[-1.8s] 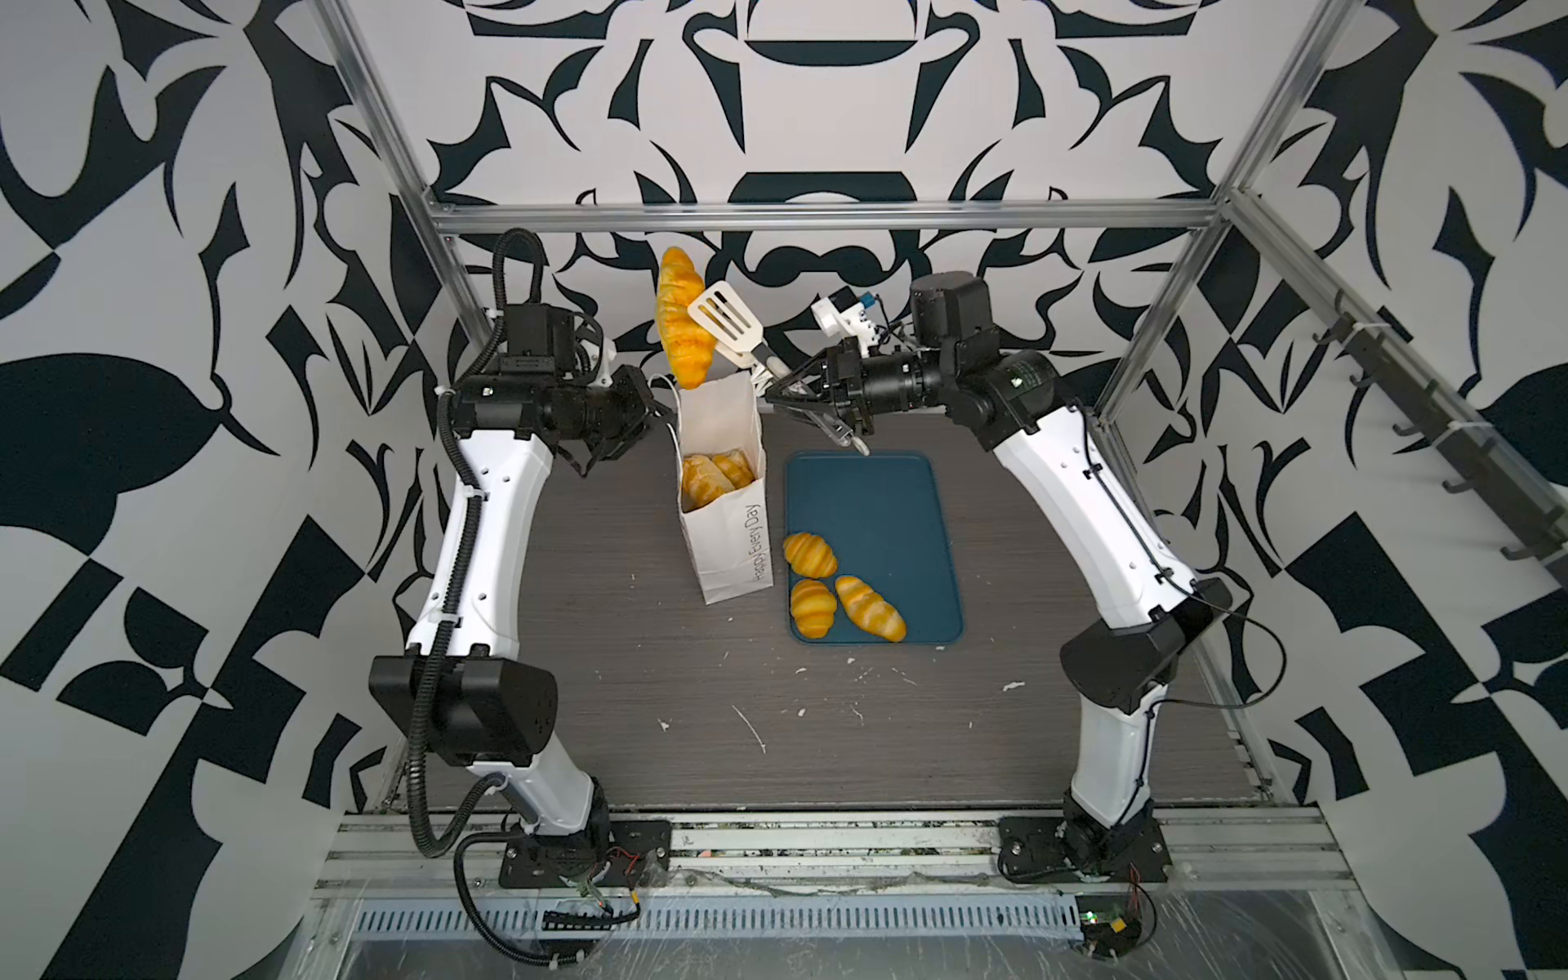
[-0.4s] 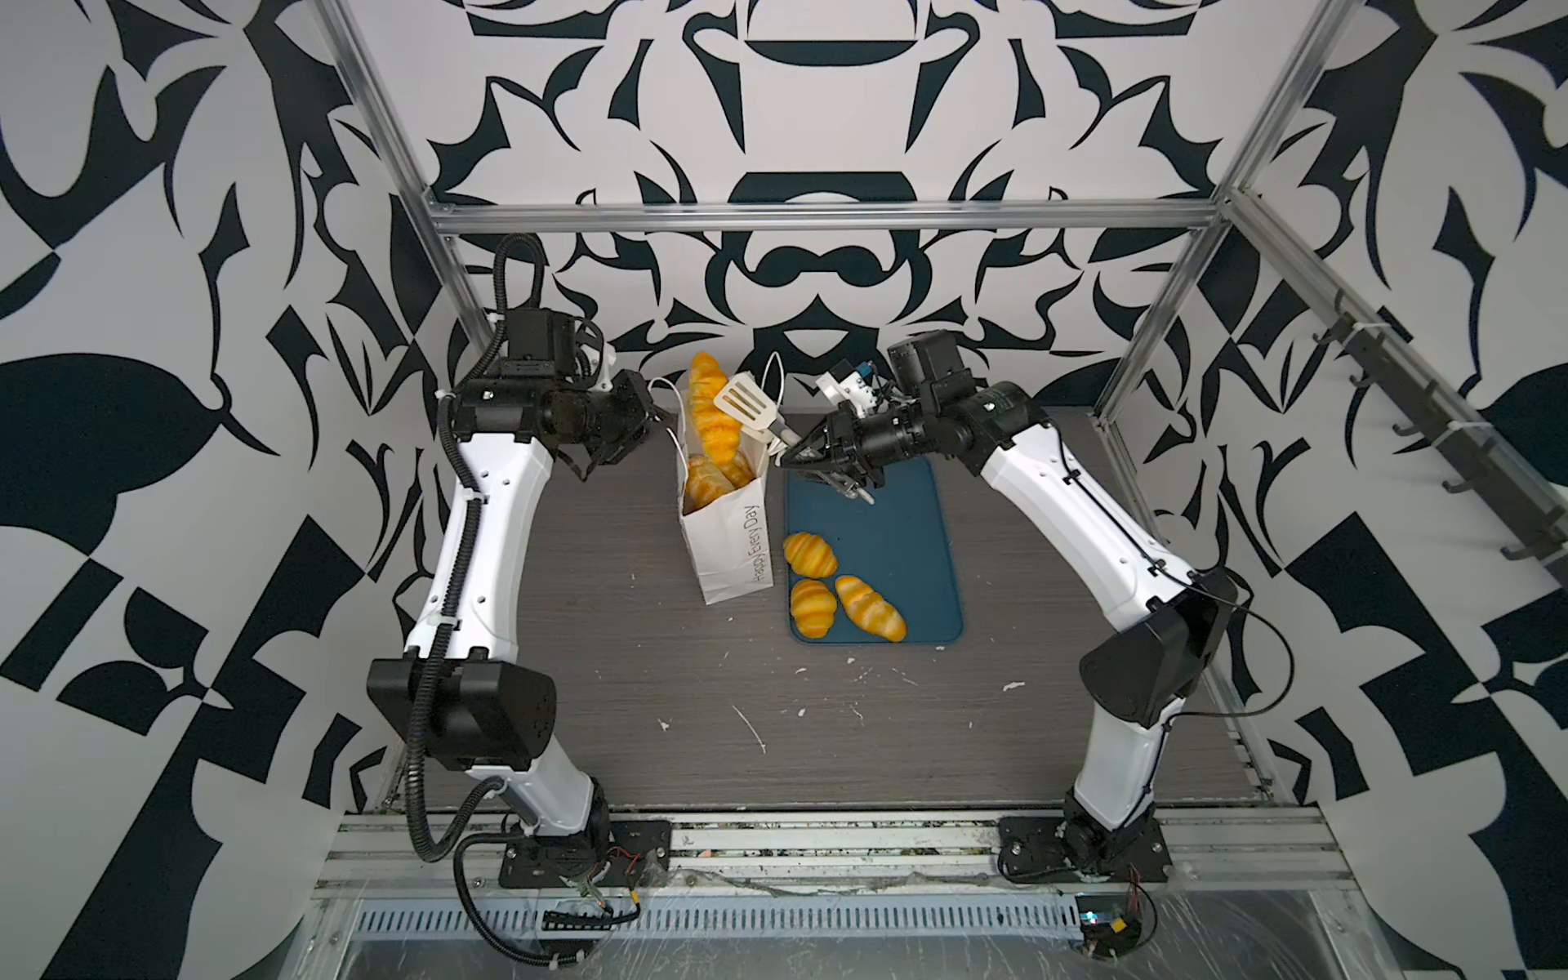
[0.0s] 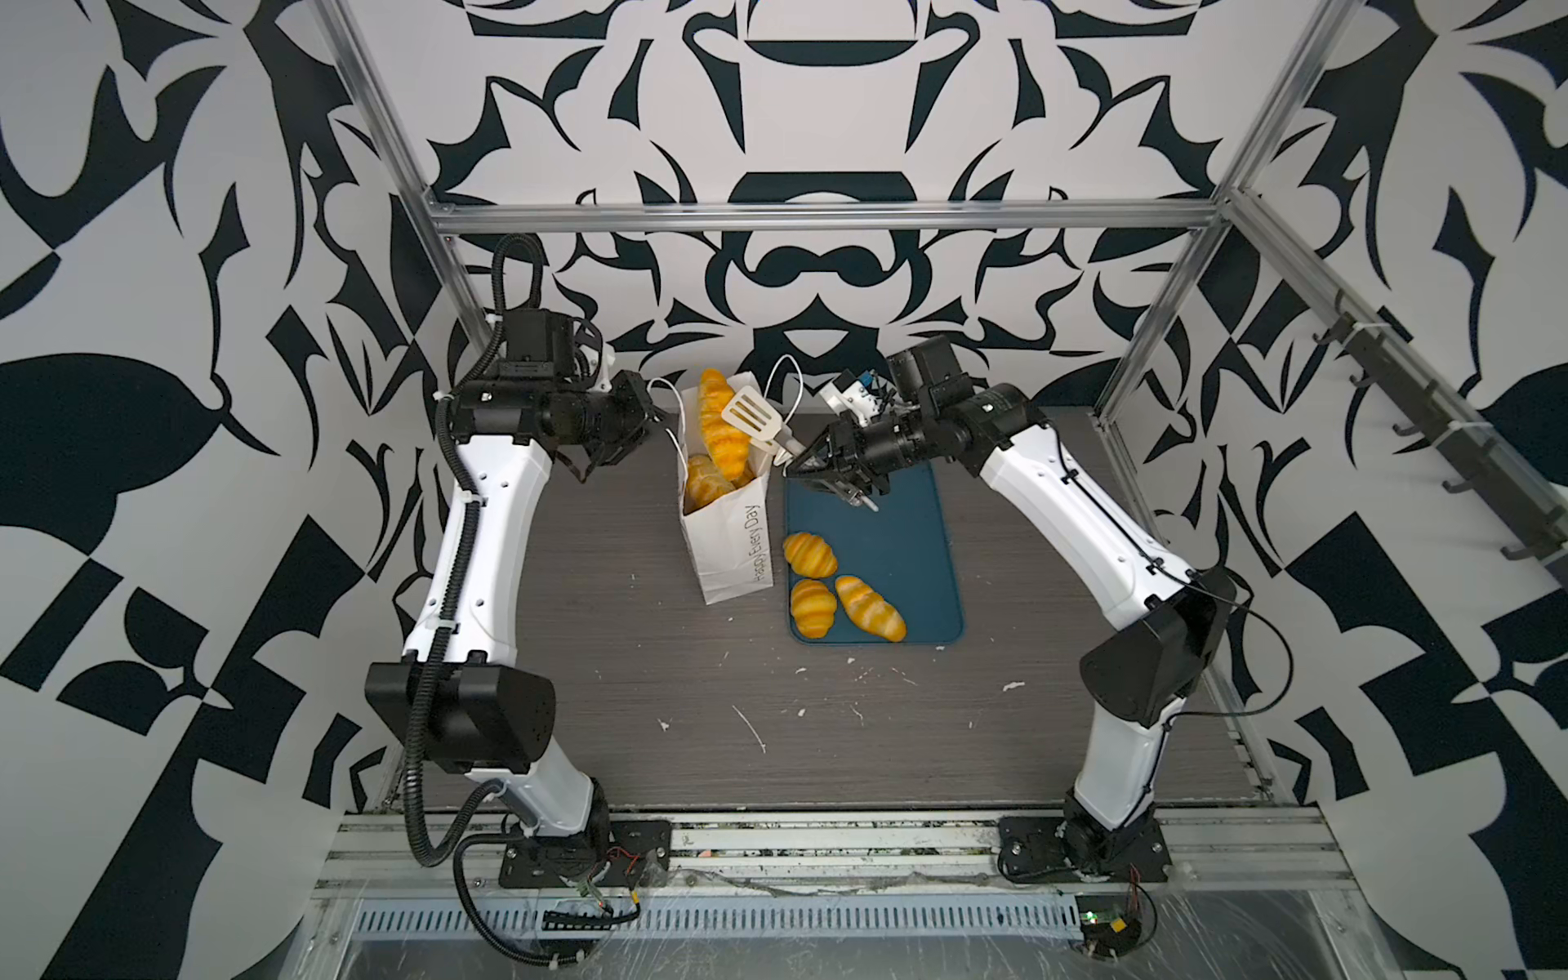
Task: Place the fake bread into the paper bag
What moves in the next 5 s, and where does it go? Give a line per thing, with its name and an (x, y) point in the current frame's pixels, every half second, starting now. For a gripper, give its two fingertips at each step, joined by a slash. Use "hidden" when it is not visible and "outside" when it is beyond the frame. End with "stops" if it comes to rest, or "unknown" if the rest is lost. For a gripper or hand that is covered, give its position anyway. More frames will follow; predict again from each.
twisted bread loaf: (723, 424) (725, 426) (715, 441) (725, 456) stops
tongs with white slotted tips: (794, 448) (796, 446) (799, 431) (815, 418) (873, 390) (886, 429) (880, 479) (867, 509) (859, 526) (851, 542) (848, 552)
robot's right gripper: (790, 471)/(801, 481) (790, 468)/(805, 481) (793, 456)/(810, 471) (803, 442)/(817, 454) (863, 406)/(875, 419) (882, 460)/(899, 472) (868, 512)/(890, 517) (865, 539)/(891, 538) (854, 564)/(881, 558) (852, 571)/(878, 563) (850, 580)/(876, 571)

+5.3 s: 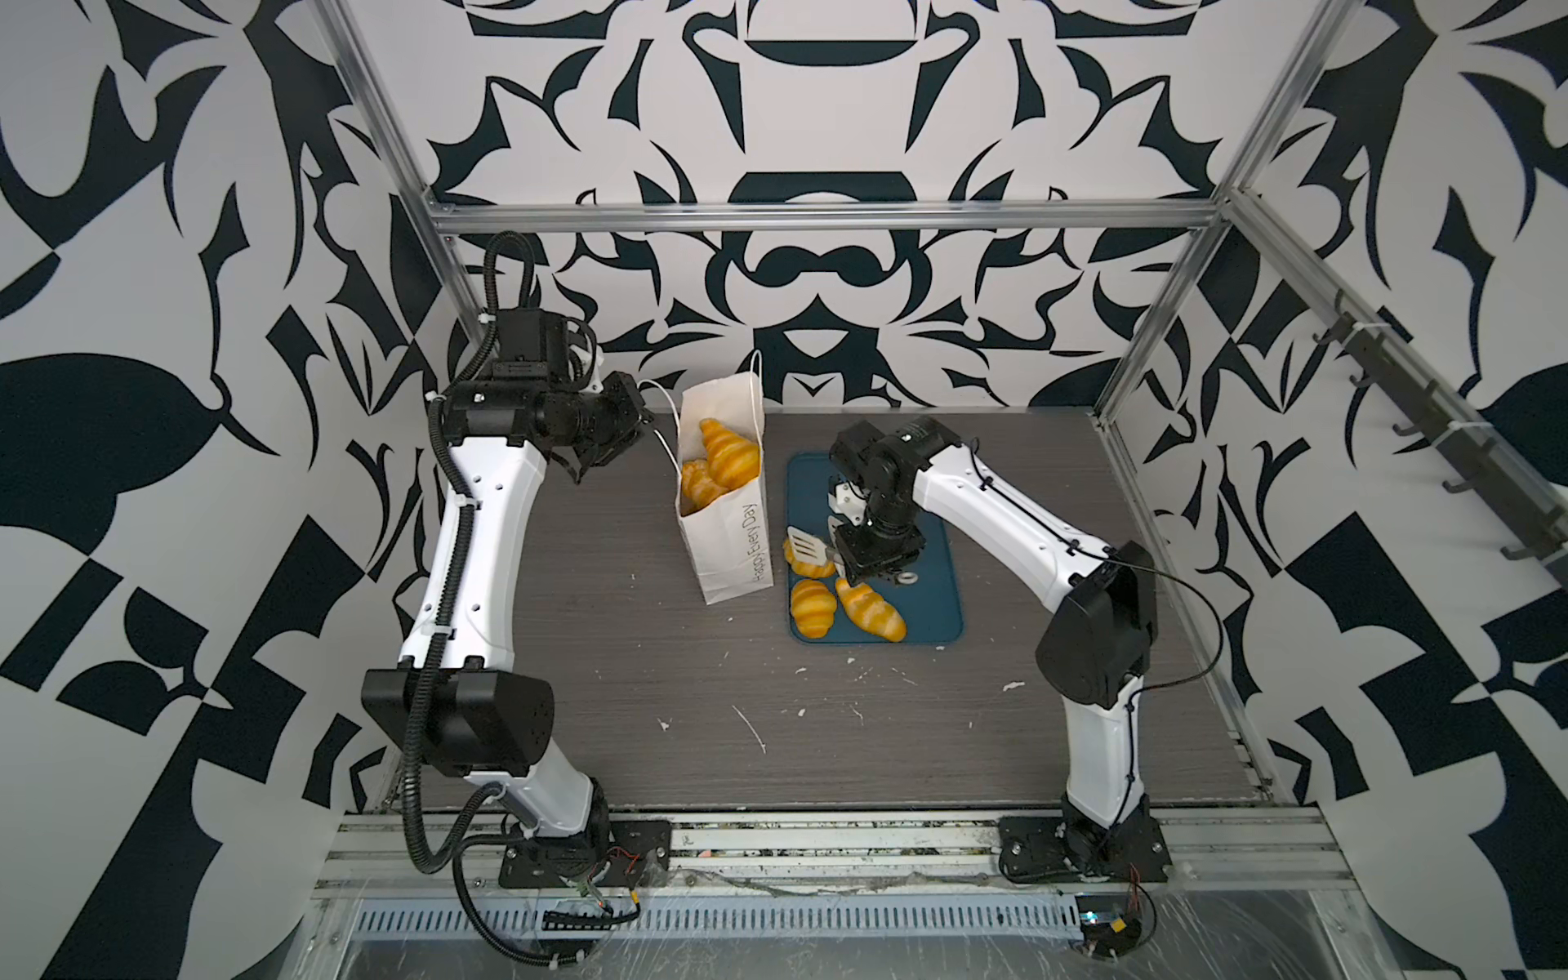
small striped bread roll: (808, 554) (808, 554) (808, 554) (808, 551) (805, 527) (801, 468) (809, 411) (803, 368) (780, 328) (730, 339) (699, 381)
tongs with white slotted tips: (848, 556) (845, 563) (843, 563) (843, 560) (843, 538) (845, 490) (854, 443) (855, 414) (846, 389) (808, 398) (782, 431)
robot's right gripper: (851, 583)/(877, 574) (848, 590)/(874, 580) (847, 591)/(872, 581) (851, 588)/(870, 580) (845, 567)/(865, 559) (846, 515)/(866, 509) (853, 464)/(874, 461) (852, 445)/(874, 443) (838, 421)/(858, 419) (800, 430)/(817, 427) (780, 466)/(796, 462)

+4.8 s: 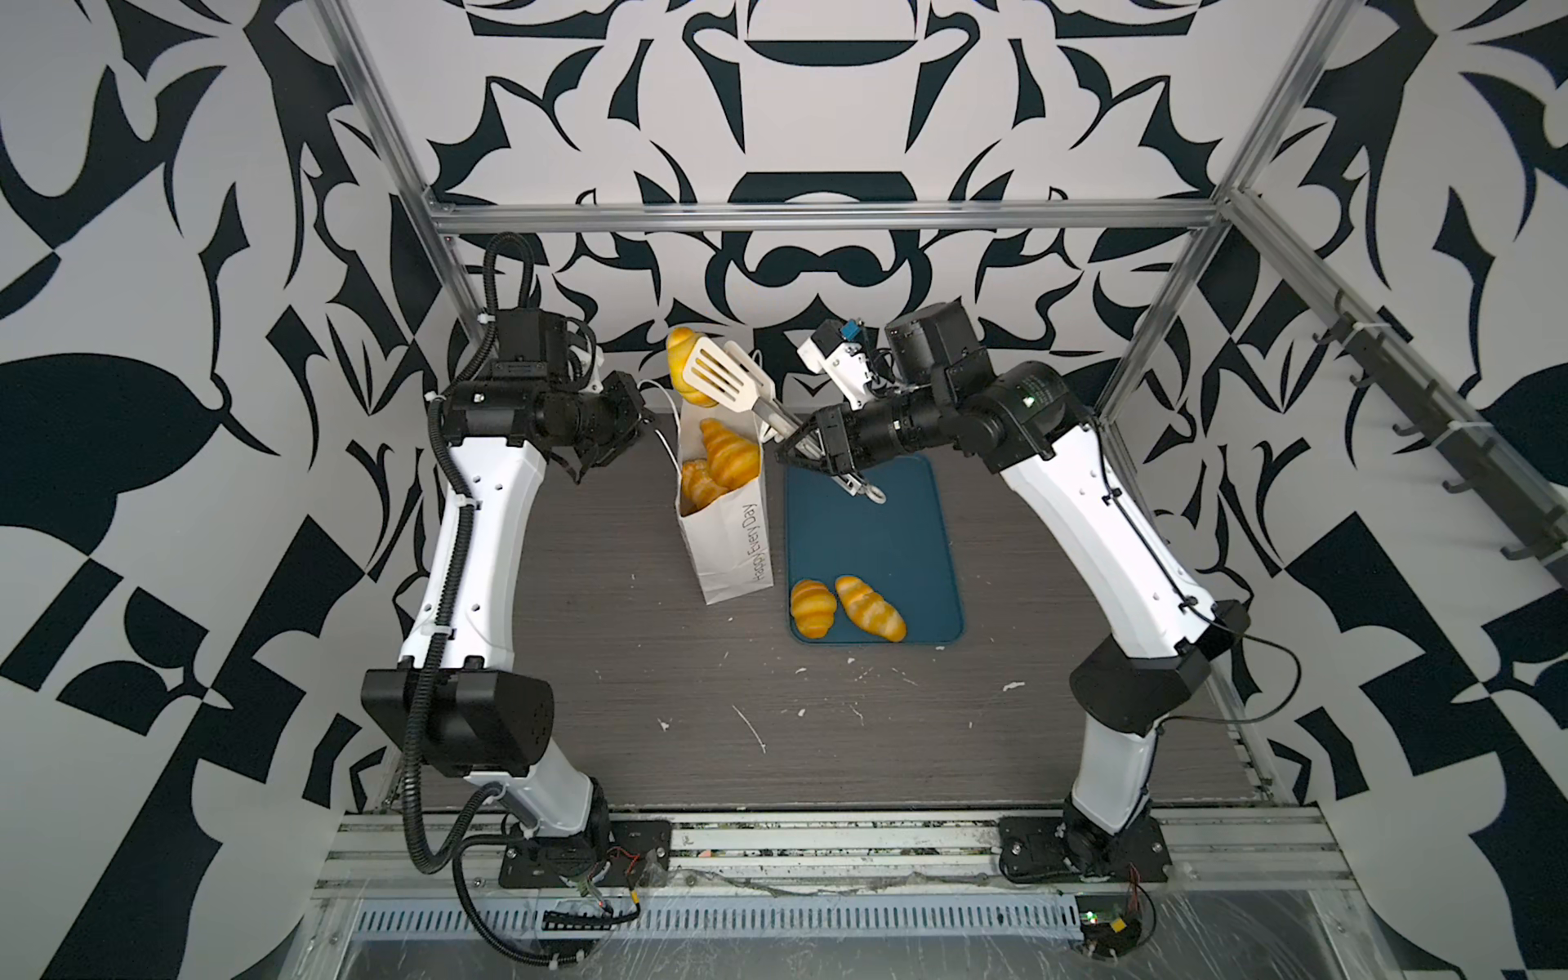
small striped bread roll: (696, 365) (705, 405) (710, 429) (712, 437) (711, 441) hidden hidden hidden hidden hidden hidden
tongs with white slotted tips: (779, 419) (785, 450) (789, 468) (789, 472) (789, 473) (789, 472) (797, 460) (821, 430) (886, 429) (904, 488) (916, 539)
robot's right gripper: (780, 454)/(796, 450) (782, 491)/(799, 488) (786, 500)/(804, 497) (787, 506)/(806, 503) (785, 508)/(807, 505) (784, 508)/(807, 504) (791, 498)/(813, 494) (810, 466)/(833, 461) (886, 455)/(909, 455) (895, 516)/(918, 519) (906, 566)/(929, 569)

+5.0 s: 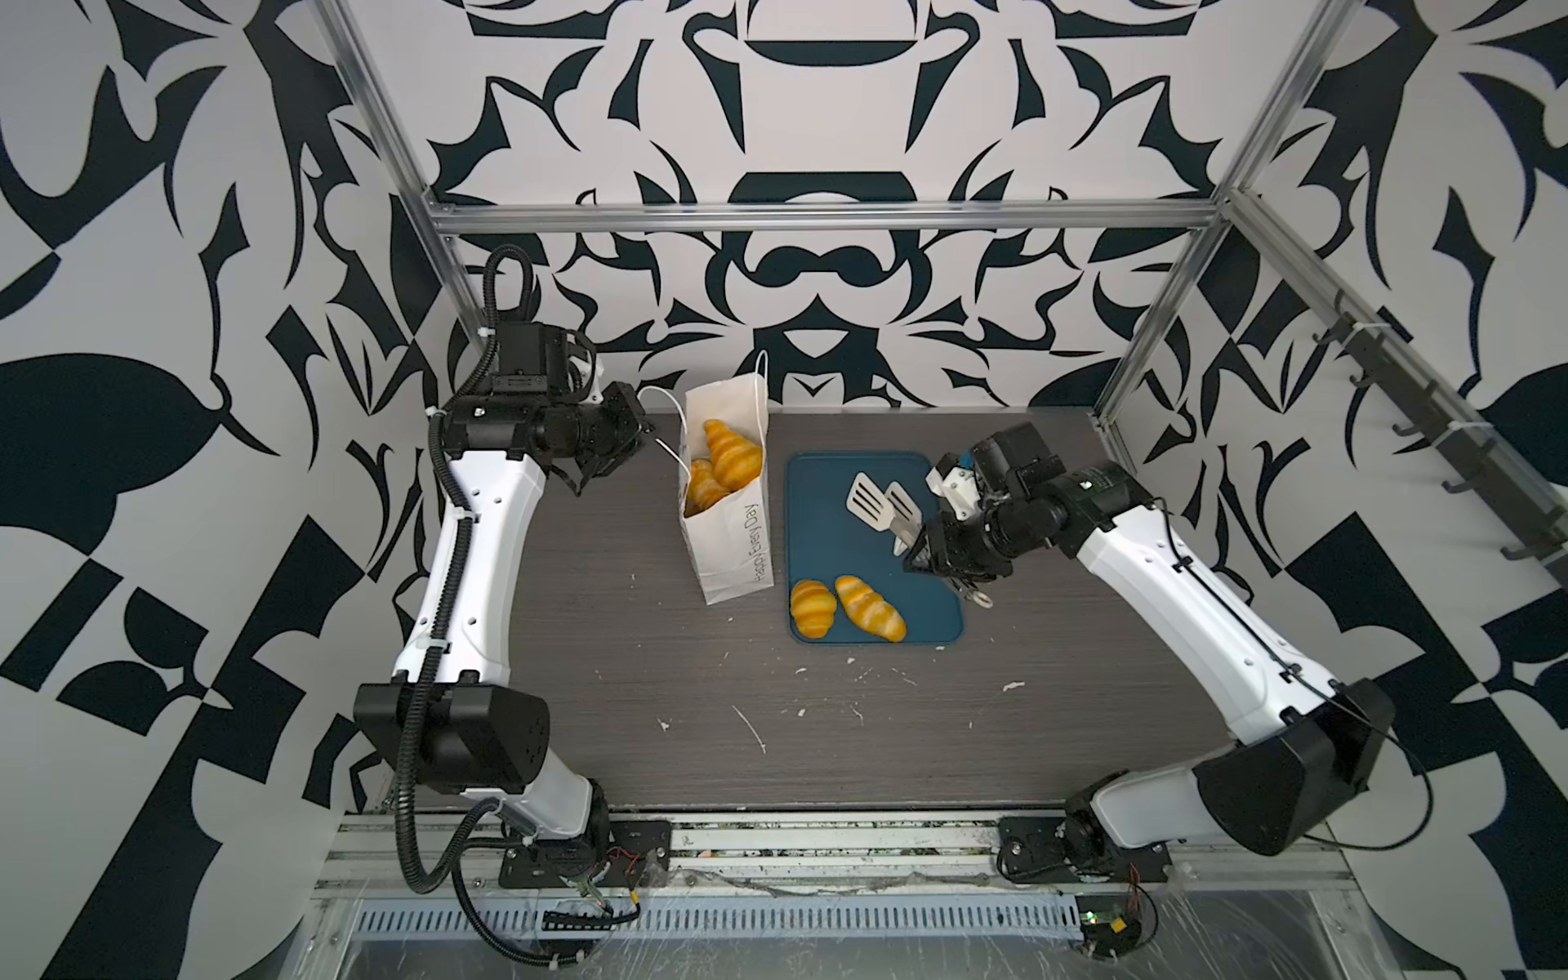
long striped bread roll: (870, 608) (870, 608) (870, 608) (870, 608) (870, 608) (870, 608) (869, 608) (867, 609) (863, 592) (855, 539) (847, 478)
tongs with white slotted tips: (916, 539) (928, 568) (928, 587) (920, 603) (910, 617) (909, 615) (908, 615) (903, 615) (896, 599) (893, 557) (888, 509)
robot's right gripper: (906, 566)/(929, 569) (920, 599)/(944, 602) (922, 615)/(948, 618) (911, 638)/(938, 639) (908, 645)/(936, 640) (908, 643)/(936, 635) (905, 645)/(932, 635) (907, 646)/(934, 635) (904, 633)/(926, 623) (894, 589)/(917, 581) (886, 533)/(910, 529)

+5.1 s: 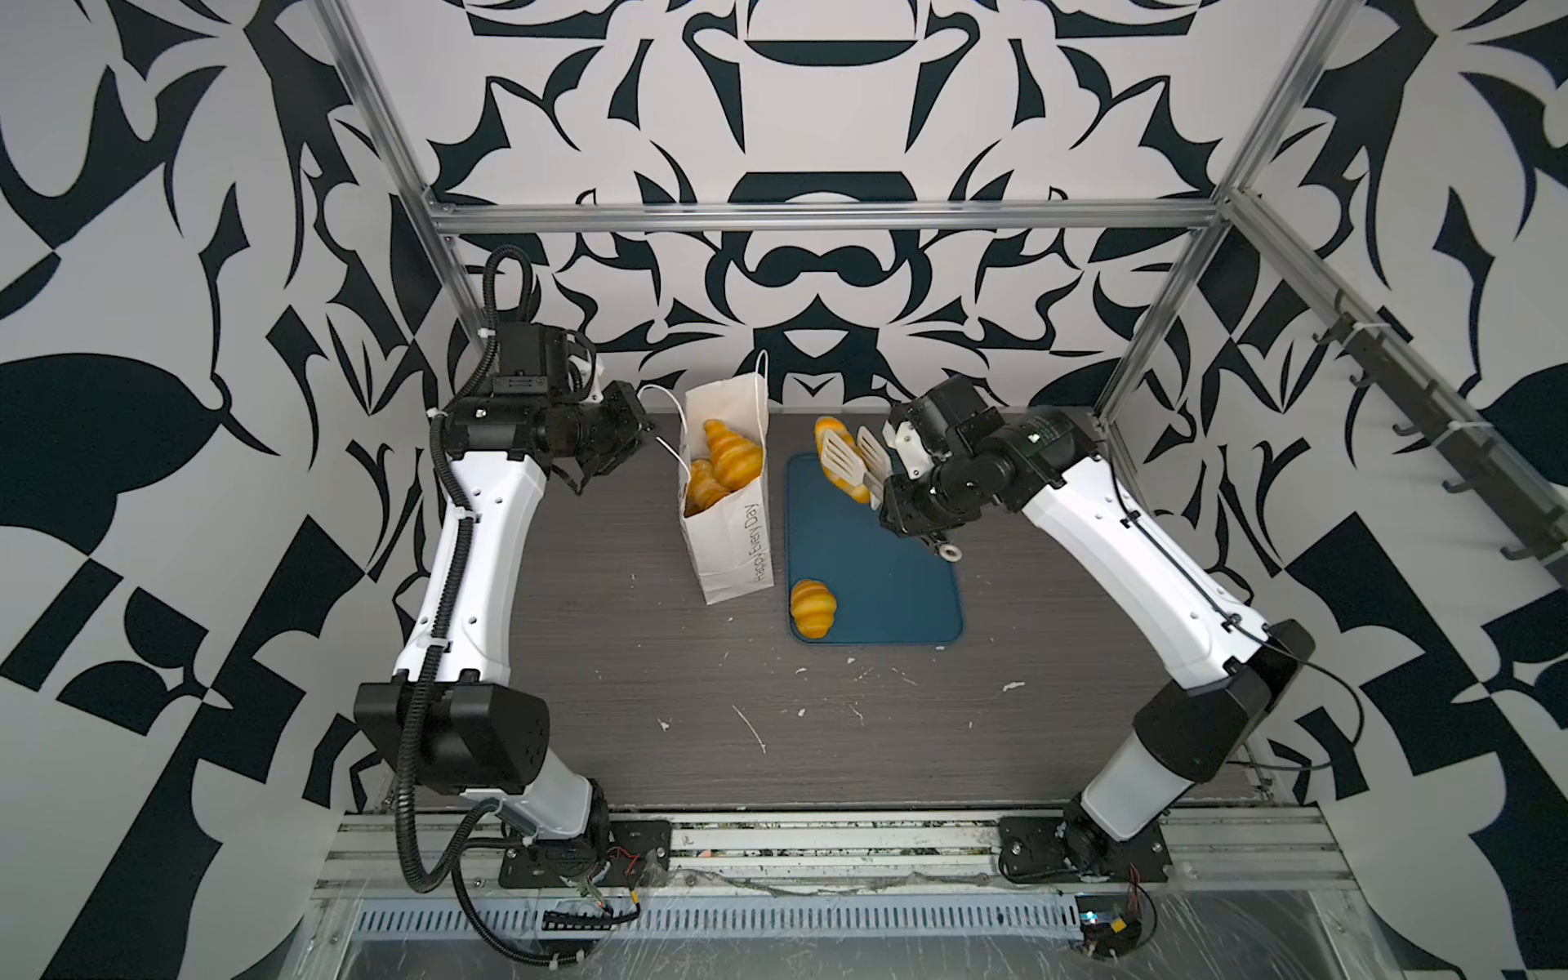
long striped bread roll: (845, 461) (821, 413) (794, 394) (766, 362) (717, 382) (712, 400) (715, 419) (711, 438) (706, 449) hidden hidden
tongs with white slotted tips: (887, 495) (871, 455) (851, 441) (830, 412) (785, 422) (778, 439) (779, 454) (779, 466) (779, 468) (781, 465) (810, 445)
robot's right gripper: (883, 521)/(907, 517) (863, 484)/(887, 482) (842, 471)/(864, 471) (823, 446)/(842, 446) (778, 457)/(797, 456) (771, 466)/(790, 465) (773, 485)/(792, 485) (774, 500)/(796, 500) (773, 501)/(795, 501) (773, 501)/(795, 500) (797, 479)/(819, 477)

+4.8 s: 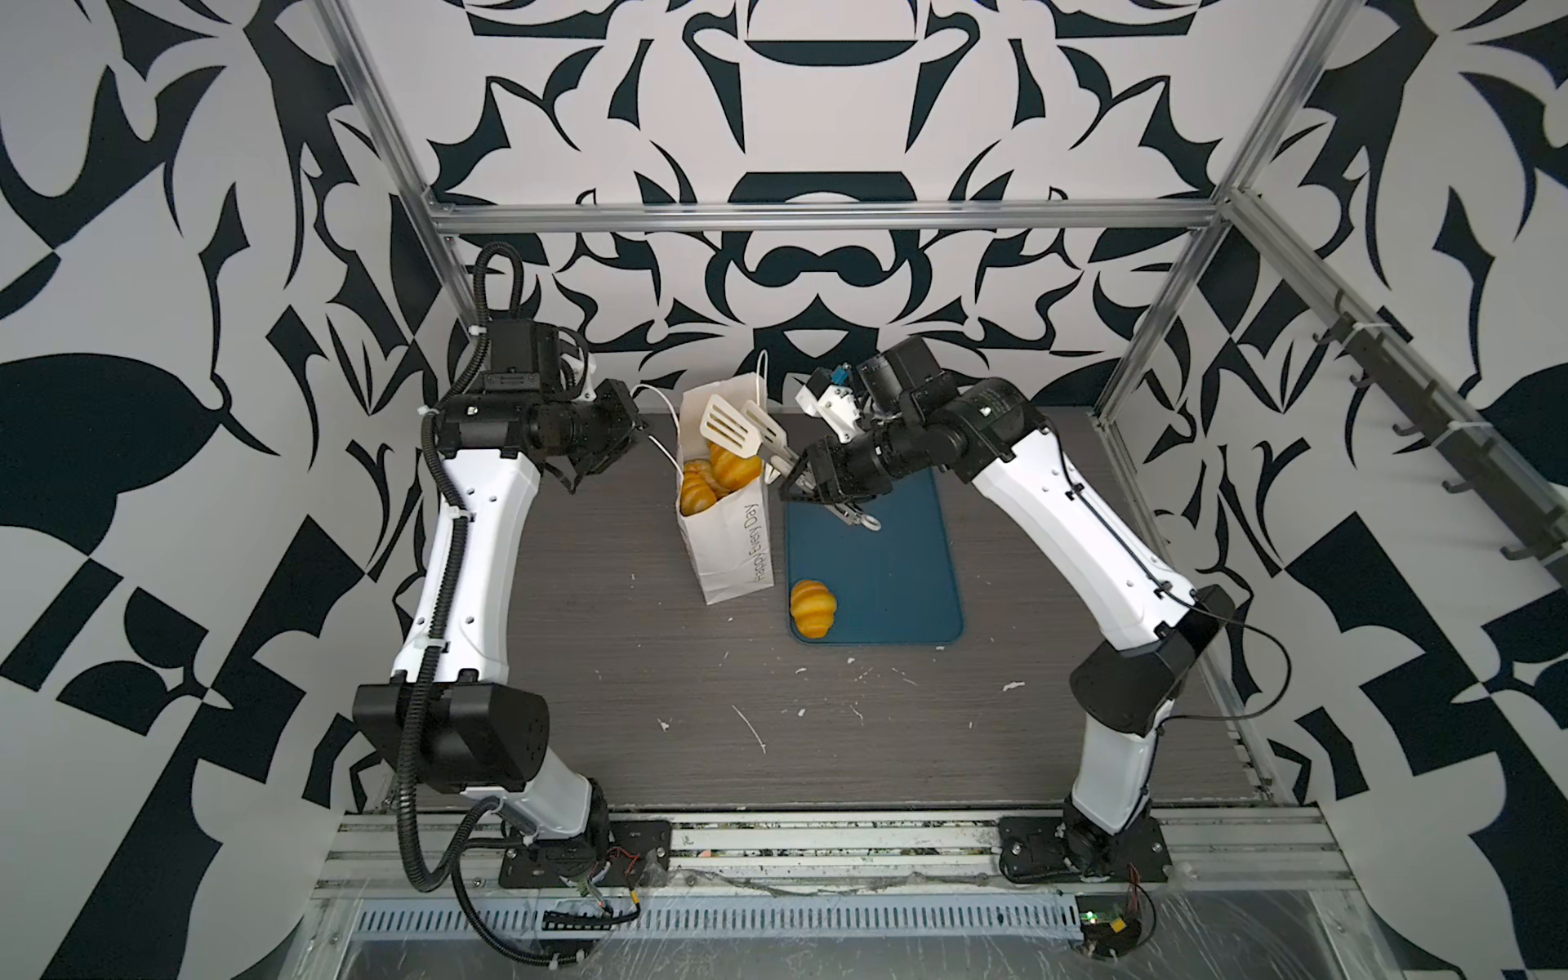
tongs with white slotted tips: (784, 461) (840, 426) (871, 475) (888, 526) (881, 561) (870, 586) (863, 598) (860, 598) (856, 600) (855, 598) (868, 575)
robot's right gripper: (780, 495)/(802, 494) (833, 460)/(854, 459) (877, 493)/(899, 495) (881, 558)/(905, 562) (877, 590)/(902, 594) (862, 617)/(888, 618) stops

